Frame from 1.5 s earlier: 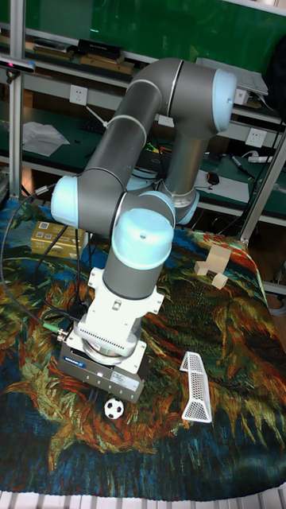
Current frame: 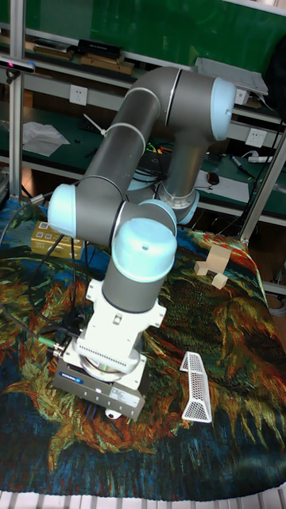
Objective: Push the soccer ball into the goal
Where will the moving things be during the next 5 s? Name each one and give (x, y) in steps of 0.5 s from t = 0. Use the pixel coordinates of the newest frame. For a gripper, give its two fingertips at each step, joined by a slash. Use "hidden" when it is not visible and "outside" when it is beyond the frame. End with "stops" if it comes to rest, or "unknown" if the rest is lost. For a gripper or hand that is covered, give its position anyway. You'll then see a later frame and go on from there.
small black and white soccer ball: (114, 409) hidden hidden hidden hidden (115, 405) (117, 404) (119, 403) (123, 403) (127, 404) (130, 404)
robot gripper: (87, 418)/(92, 420) (90, 421)/(96, 423) (94, 425)/(100, 427) (97, 426)/(102, 427) (97, 422)/(102, 423) (98, 418)/(103, 419) (99, 415)/(104, 417) (101, 413)/(106, 415) (104, 411)/(109, 413) (106, 409)/(111, 411) (109, 405)/(114, 407)

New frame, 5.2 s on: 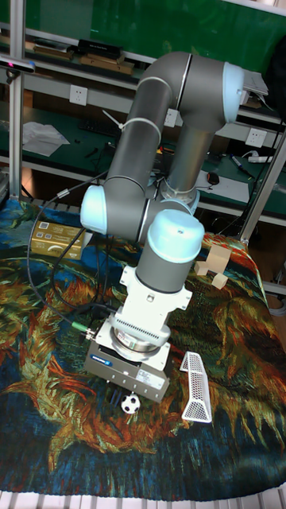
small black and white soccer ball: (130, 404) hidden hidden hidden hidden hidden (139, 393) (142, 387) (144, 383) stops
robot gripper: (111, 403)/(116, 405) (116, 411)/(121, 413) (121, 419)/(126, 421) (126, 427)/(132, 428) (126, 420)/(132, 422) (126, 412)/(132, 414) (126, 405)/(131, 407) (127, 396)/(132, 398) (126, 390)/(131, 392) (122, 389)/(127, 390) (116, 384)/(121, 386)

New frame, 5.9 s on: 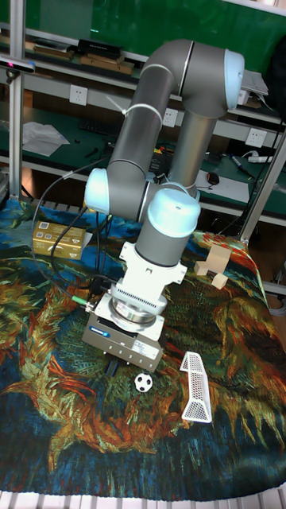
small black and white soccer ball: (143, 383) (143, 383) (143, 383) (149, 386) (160, 392) (173, 400) (175, 403) (175, 410) (173, 427) (171, 445) (170, 448)
robot gripper: (106, 375)/(111, 377) (115, 378)/(120, 379) (124, 380)/(129, 382) (132, 381)/(137, 383) (143, 384)/(148, 386) (156, 388)/(161, 390) (161, 392)/(166, 393) (163, 397)/(168, 399) (158, 407)/(163, 409) (152, 418)/(157, 419) (154, 437)/(159, 438)

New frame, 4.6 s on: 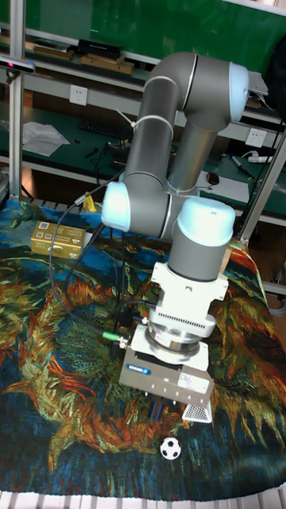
robot gripper: (151, 420)/(156, 421) (155, 443)/(161, 444) (160, 471)/(166, 473) (163, 481)/(169, 482) (166, 485)/(172, 486) (164, 470)/(170, 472) (160, 451)/(166, 453) (157, 444)/(162, 446) (156, 436)/(162, 438) (159, 428)/(165, 430) (162, 420)/(168, 422)

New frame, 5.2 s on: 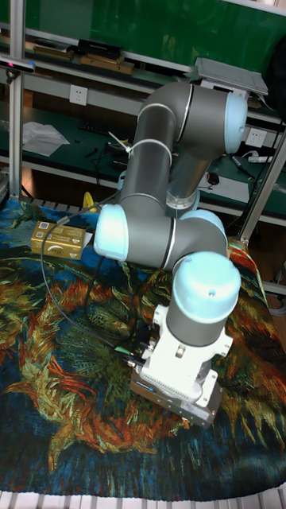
small black and white soccer ball: hidden hidden (168, 399) (168, 399) (168, 399) (168, 399) (170, 399) (173, 400) (176, 401) (181, 403) (189, 406)
robot gripper: (164, 416)/(169, 419) (146, 412)/(152, 414) (129, 408)/(135, 410) (126, 405)/(132, 407) (137, 401)/(142, 402) (147, 396)/(152, 397) (151, 395)/(157, 396) (155, 394)/(161, 395) (159, 394)/(165, 395) (156, 395)/(162, 396) (148, 397)/(154, 398)

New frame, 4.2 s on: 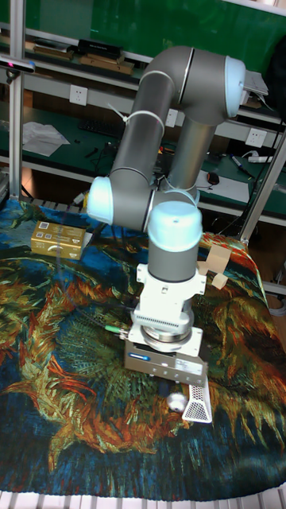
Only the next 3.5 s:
small black and white soccer ball: (177, 402) (184, 405) (191, 407) (196, 409) stops
robot gripper: (161, 394)/(166, 394) (153, 396)/(158, 397) (145, 397)/(150, 399) (137, 396)/(143, 397) (129, 389)/(135, 390) (121, 382)/(127, 384) (119, 384)/(125, 385) (118, 387)/(125, 388)

